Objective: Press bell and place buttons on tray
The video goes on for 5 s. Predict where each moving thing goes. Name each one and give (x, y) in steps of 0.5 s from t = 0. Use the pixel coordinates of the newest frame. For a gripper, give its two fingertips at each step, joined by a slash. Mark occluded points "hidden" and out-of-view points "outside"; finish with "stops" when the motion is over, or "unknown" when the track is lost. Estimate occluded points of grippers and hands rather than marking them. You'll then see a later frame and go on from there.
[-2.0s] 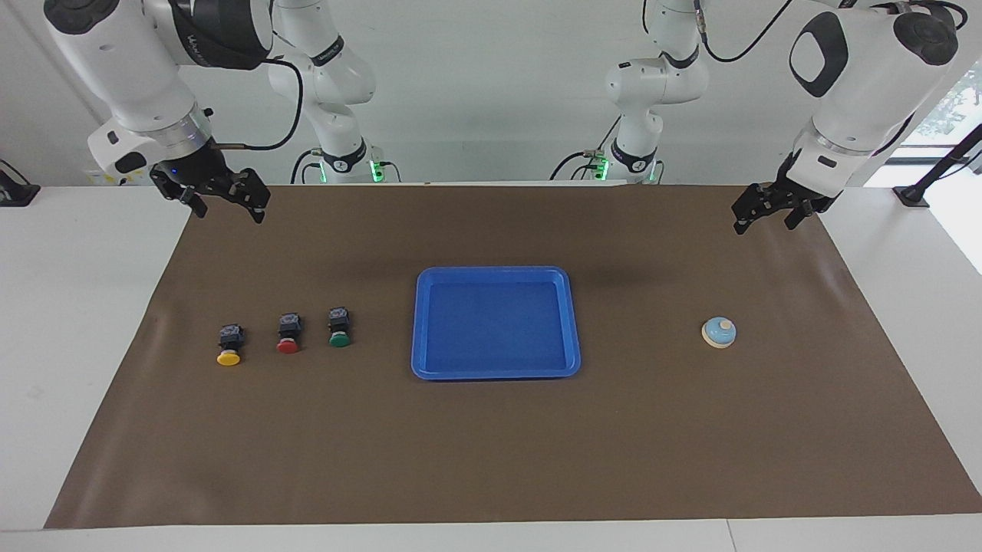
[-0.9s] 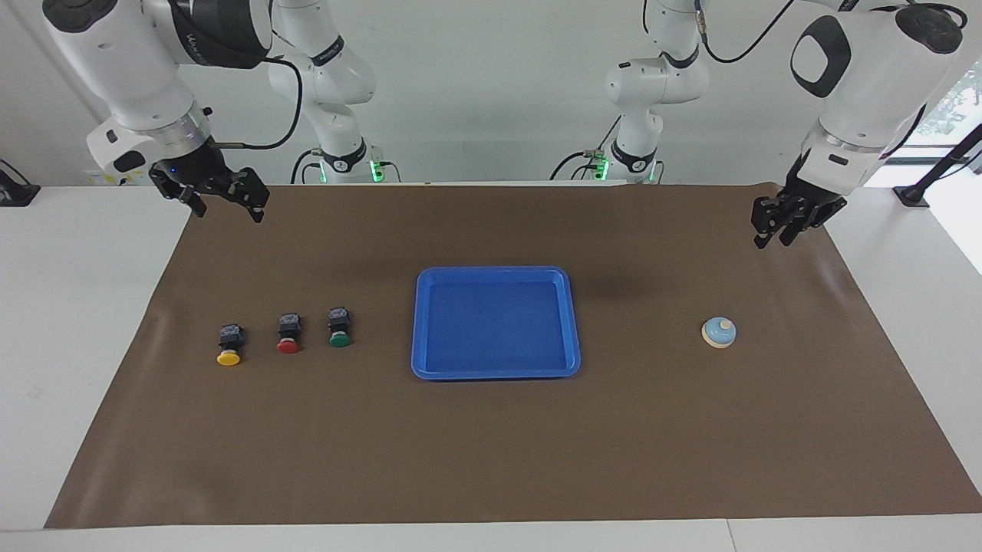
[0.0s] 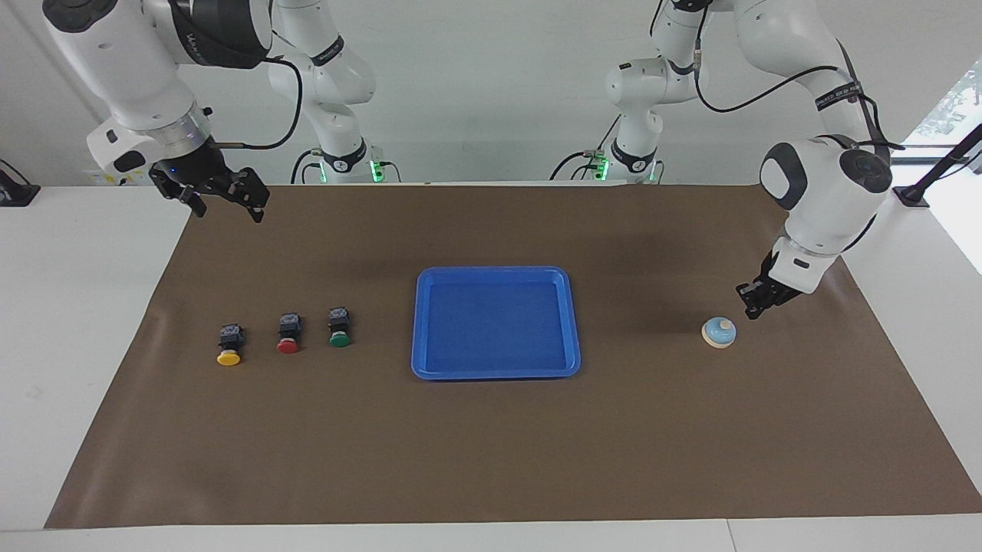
yellow push button: (230, 345) (230, 345) (230, 345) (230, 345) (230, 345) (230, 345) (230, 345) (230, 345) (230, 345) (232, 344) (254, 337)
robot's left gripper: (757, 313)/(758, 313) (738, 320)/(738, 320) (732, 322)/(733, 322) (741, 303)/(748, 302) (721, 247)/(767, 242) (721, 240)/(768, 236) (721, 233)/(768, 230) (717, 230)/(764, 227) (726, 212)/(775, 209) stops
robot's right gripper: (203, 212)/(257, 217) (203, 212)/(257, 217) (203, 212)/(257, 217) (203, 212)/(257, 217) (189, 213)/(246, 211) (146, 233)/(202, 234) (162, 312)/(211, 313) (196, 327)/(243, 320) (206, 348)/(251, 340) (222, 350)/(243, 347) (231, 343)/(250, 342)

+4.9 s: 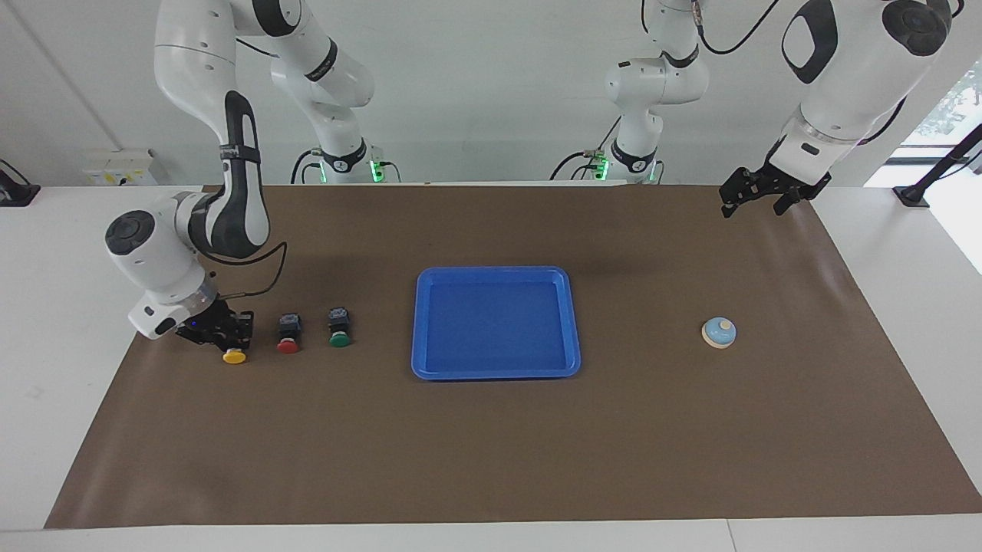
yellow push button: (235, 343) (304, 322) (429, 306) (435, 318) (442, 329) stops
red push button: (289, 333) (289, 333) (289, 333) (289, 333) (289, 333) (289, 333) (289, 333) (289, 333) (289, 330) (334, 321) (439, 311)
robot's right gripper: (225, 348)/(244, 345) (295, 323)/(315, 325) (423, 309)/(443, 311) (433, 326)/(457, 329) (390, 320)/(433, 327) (266, 326)/(311, 329) (267, 320)/(310, 321) (266, 323)/(309, 320) (281, 329)/(300, 328) (307, 316)/(327, 317) (442, 301)/(461, 302)

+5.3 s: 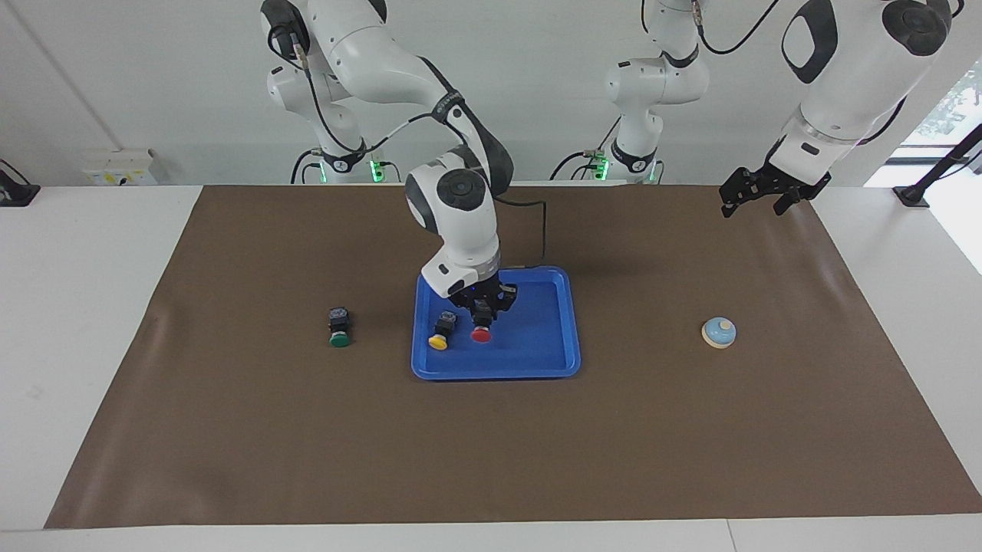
green push button: (339, 327) (339, 327) (339, 327) (339, 327) (339, 327) (339, 327) (342, 327) (351, 323) (402, 310) (494, 295) (532, 298)
robot's right gripper: (477, 317)/(495, 318) (471, 321)/(508, 325) (386, 314)/(433, 316) (303, 326)/(350, 322) (310, 327)/(355, 323) (319, 333)/(362, 329) (334, 334)/(353, 333) (332, 331)/(350, 331) (392, 312)/(412, 314) (485, 298)/(504, 301) (523, 303)/(541, 306)

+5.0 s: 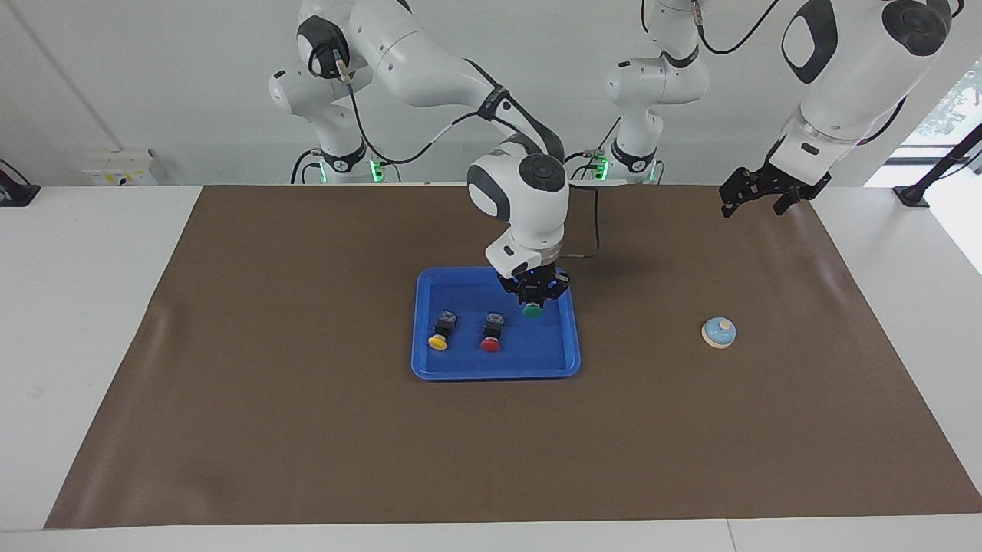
green push button: (532, 297) (534, 306) (531, 315) stops
robot's left gripper: (731, 211)/(779, 207) (731, 211)/(779, 207) (731, 211)/(779, 207) (731, 211)/(779, 207) (731, 211)/(779, 207) (731, 211)/(779, 207) (731, 211)/(779, 207) (731, 211)/(779, 207) (731, 212)/(780, 208) (791, 242)/(801, 240) (759, 303)/(759, 303)
robot's right gripper: (522, 303)/(540, 306) (524, 313)/(542, 316) (521, 323)/(538, 326) (499, 317)/(541, 325) (404, 291)/(455, 299) (274, 235)/(332, 240) (231, 216)/(289, 220) (212, 216)/(269, 218) stops

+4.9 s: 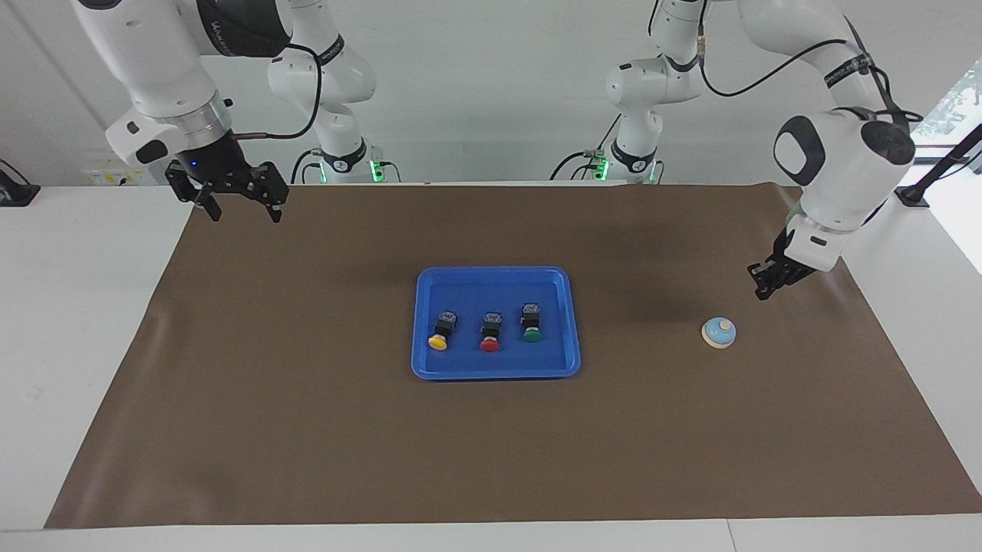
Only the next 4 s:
robot's left gripper: (765, 295)/(765, 295) (738, 323)/(738, 323) (731, 324)/(731, 324) (735, 307)/(742, 306) (731, 234)/(773, 229) (723, 226)/(769, 220) (721, 226)/(766, 220) (721, 223)/(767, 217) (726, 217)/(775, 212)

